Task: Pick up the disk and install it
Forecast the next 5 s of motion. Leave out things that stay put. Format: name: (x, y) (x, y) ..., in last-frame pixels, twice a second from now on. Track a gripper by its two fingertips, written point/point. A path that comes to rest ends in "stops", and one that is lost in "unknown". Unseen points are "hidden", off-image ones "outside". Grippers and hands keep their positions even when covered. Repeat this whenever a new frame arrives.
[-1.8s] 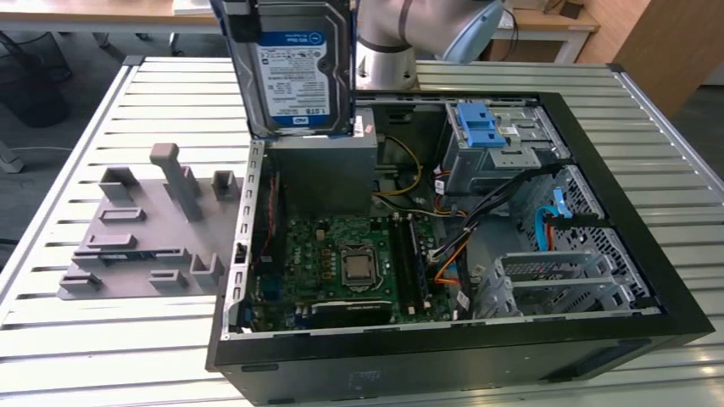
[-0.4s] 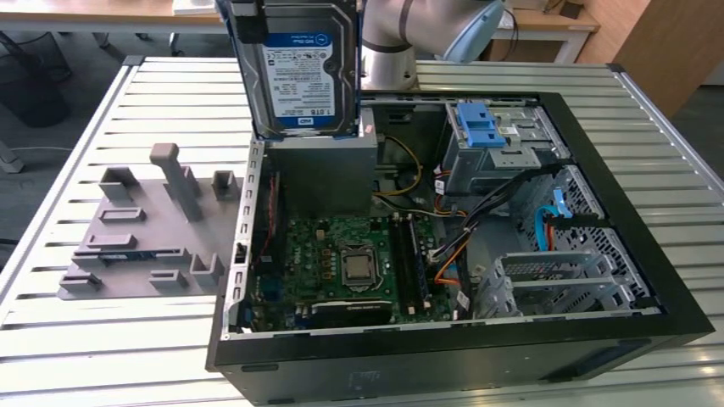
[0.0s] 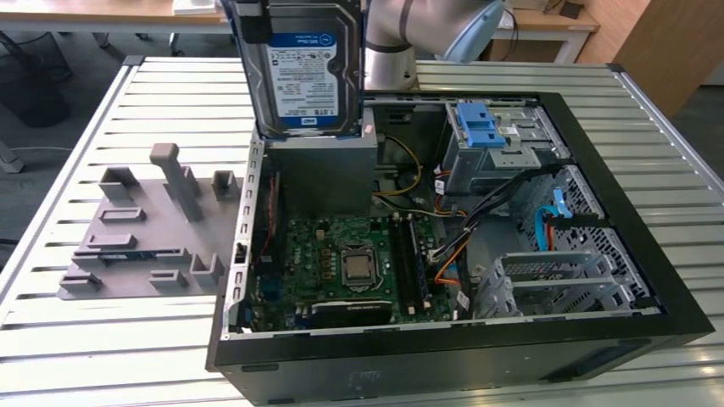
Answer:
hard disk in blue caddy: (307, 62) (316, 63) (324, 67) (331, 72) (351, 74) (371, 76) (385, 77) (388, 77) (389, 79) (390, 84) (391, 92)
black two-finger gripper: (257, 42)/(259, 32) (270, 42)/(271, 32) (280, 46)/(281, 35) (288, 53)/(290, 42) (310, 55)/(311, 44) (332, 57)/(332, 46) (348, 59)/(348, 47) (352, 59)/(352, 47) (353, 60)/(353, 49) (353, 64)/(353, 53) (354, 73)/(354, 61)

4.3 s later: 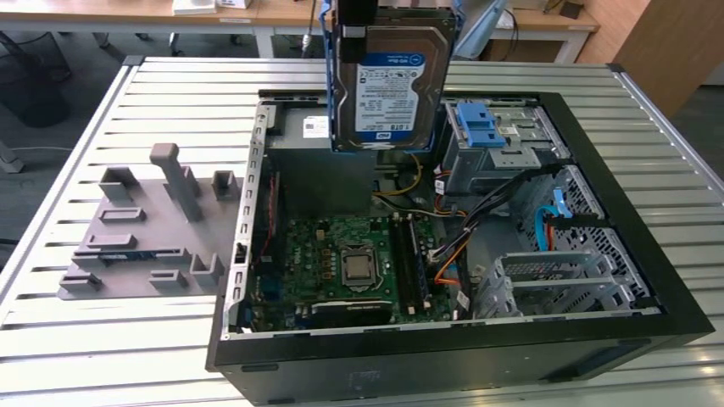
hard disk in blue caddy: (389, 80) (391, 88) (392, 97) (394, 105) (396, 115) (401, 125) (418, 127) (430, 134) (442, 143) (451, 156) (460, 170)
black two-finger gripper: (353, 61)/(353, 50) (354, 70)/(354, 58) (354, 78)/(354, 66) (355, 86)/(355, 74) (356, 97)/(356, 84) (361, 108)/(361, 94) (379, 110)/(379, 97) (391, 118)/(391, 104) (402, 127)/(401, 114) (412, 142)/(410, 128) (421, 157)/(420, 142)

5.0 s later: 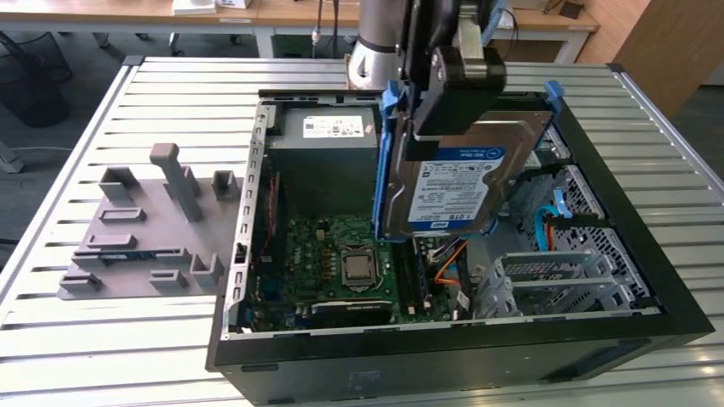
hard disk in blue caddy: (460, 170) (476, 174) (492, 179) (508, 183) (524, 187) (541, 189) (559, 192) (569, 194) (577, 196) (584, 197) (590, 199)
black two-finger gripper: (421, 157)/(420, 142) (439, 163)/(438, 148) (458, 168)/(455, 153) (476, 174)/(473, 158) (495, 179)/(491, 162) (515, 183)/(511, 166) (536, 187)/(530, 170) (547, 190)/(541, 173) (556, 192)/(551, 175) (564, 194)/(558, 177) (572, 195)/(565, 178)

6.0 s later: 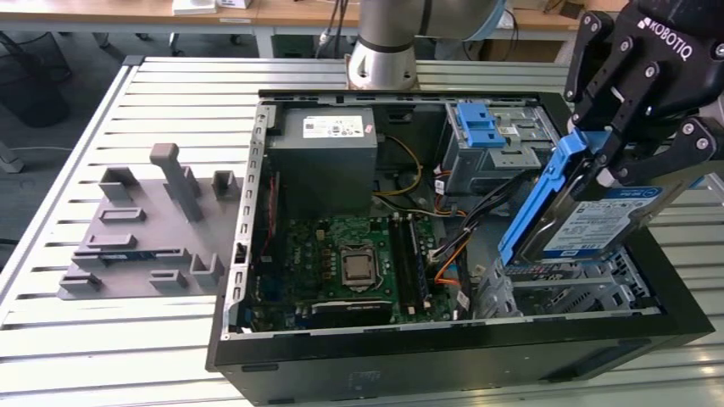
hard disk in blue caddy: (602, 201) (603, 203) (604, 205) (604, 206) (605, 208) (604, 210) (603, 212) (602, 214) stops
black two-finger gripper: (586, 198)/(579, 181) (587, 200)/(580, 183) (588, 201)/(581, 184) (589, 203)/(583, 186) (590, 205)/(584, 188) (589, 207)/(583, 190) (588, 208)/(582, 191) (587, 210)/(581, 193) stops

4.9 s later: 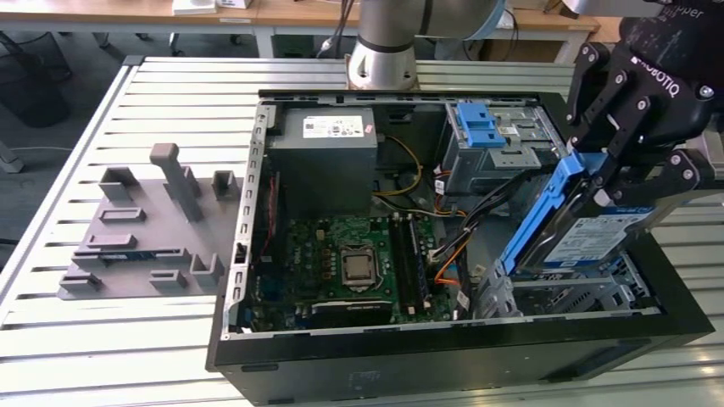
hard disk in blue caddy: (600, 218) (599, 220) (598, 221) (597, 222) (595, 225) (594, 227) (591, 230) stops
black two-finger gripper: (585, 215)/(578, 198) (584, 216)/(577, 199) (583, 218)/(577, 201) (582, 220)/(575, 203) (581, 222)/(574, 205) (579, 225)/(572, 208) (576, 228)/(570, 211) stops

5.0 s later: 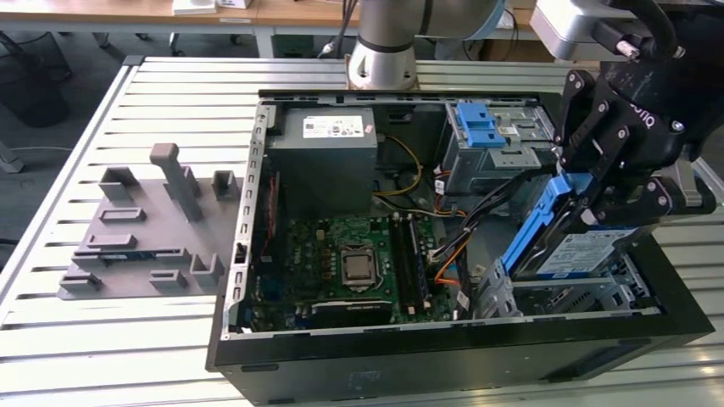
hard disk in blue caddy: (588, 233) (585, 239) (583, 243) (581, 245) (579, 246) (578, 248) (576, 250) (575, 252) (574, 254) stops
black two-finger gripper: (572, 232)/(566, 215) (568, 238)/(561, 221) (565, 242)/(558, 225) (562, 245)/(556, 228) (560, 246)/(554, 230) (558, 248)/(553, 232) (556, 251)/(551, 235) (554, 253)/(549, 238) (553, 255)/(547, 240) stops

